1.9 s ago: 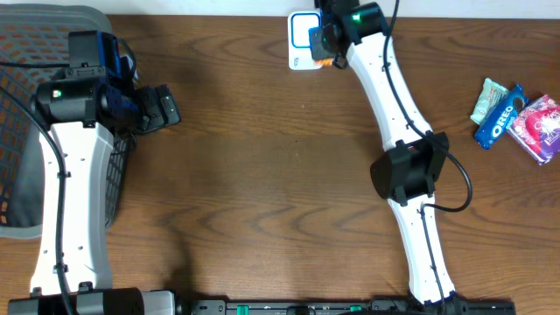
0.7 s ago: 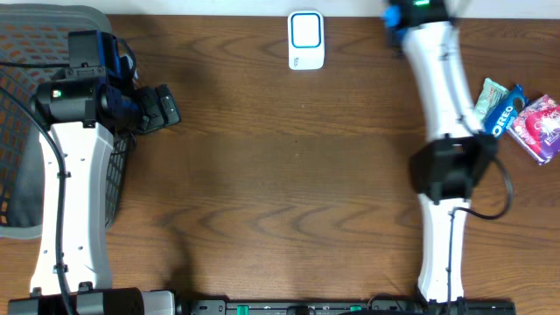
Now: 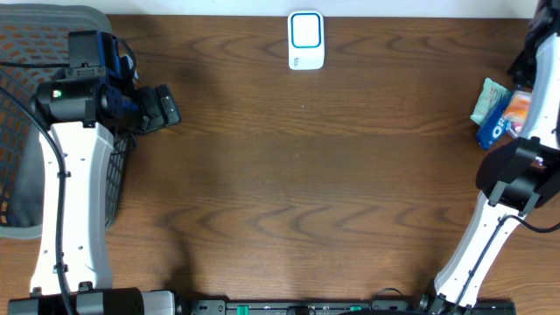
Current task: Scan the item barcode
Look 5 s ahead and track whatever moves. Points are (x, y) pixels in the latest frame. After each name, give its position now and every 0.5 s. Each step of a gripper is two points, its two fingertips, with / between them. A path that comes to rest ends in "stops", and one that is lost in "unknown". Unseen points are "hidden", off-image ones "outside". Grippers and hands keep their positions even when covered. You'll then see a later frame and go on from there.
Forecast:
robot's right gripper: (531, 83)/(551, 92) (487, 77)/(513, 94) (447, 54)/(493, 77) (432, 93)/(485, 109) (415, 161)/(464, 172) (411, 177)/(460, 188) (413, 174)/(463, 186) (397, 173)/(444, 168) (398, 181)/(447, 174) stops

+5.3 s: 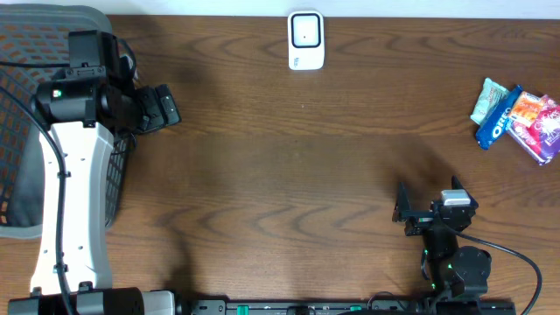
robot's left gripper: (127, 127)/(173, 112) (127, 127)/(173, 112) (120, 133)/(168, 118) (140, 142)/(187, 138) (152, 161)/(199, 166) (154, 162)/(201, 168) (143, 167)/(190, 170) (141, 179)/(185, 175) (144, 179)/(190, 178) stops

